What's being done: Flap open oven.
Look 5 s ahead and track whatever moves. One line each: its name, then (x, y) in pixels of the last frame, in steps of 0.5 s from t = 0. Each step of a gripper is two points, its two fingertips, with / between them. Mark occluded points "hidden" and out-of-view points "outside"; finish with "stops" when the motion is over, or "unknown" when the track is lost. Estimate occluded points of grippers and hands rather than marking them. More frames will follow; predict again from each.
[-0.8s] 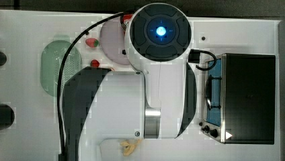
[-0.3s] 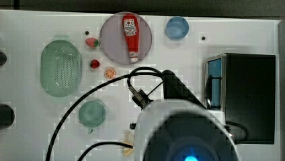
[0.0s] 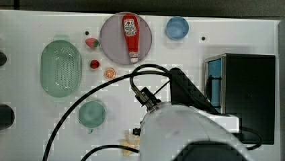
blue oven door with black handle: (213, 93) (213, 93) (213, 93) (213, 93) (213, 93) (213, 93) (213, 93) (213, 93) (212, 92) (203, 92) (193, 91)
gripper: (170, 123)/(151, 101) (159, 117)/(152, 108) (177, 111)/(169, 105) (203, 99)/(195, 96) (220, 100)/(212, 97) (220, 96)/(212, 95) (221, 93)/(214, 91) (222, 94)/(215, 94) (215, 93)/(207, 93) (200, 91)/(193, 91) (181, 91)/(176, 92)

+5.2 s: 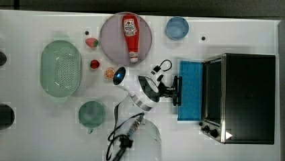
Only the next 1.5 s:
gripper: (176, 95)/(171, 96) (172, 96)/(167, 96) (154, 84)/(148, 81) (144, 64)/(138, 58)

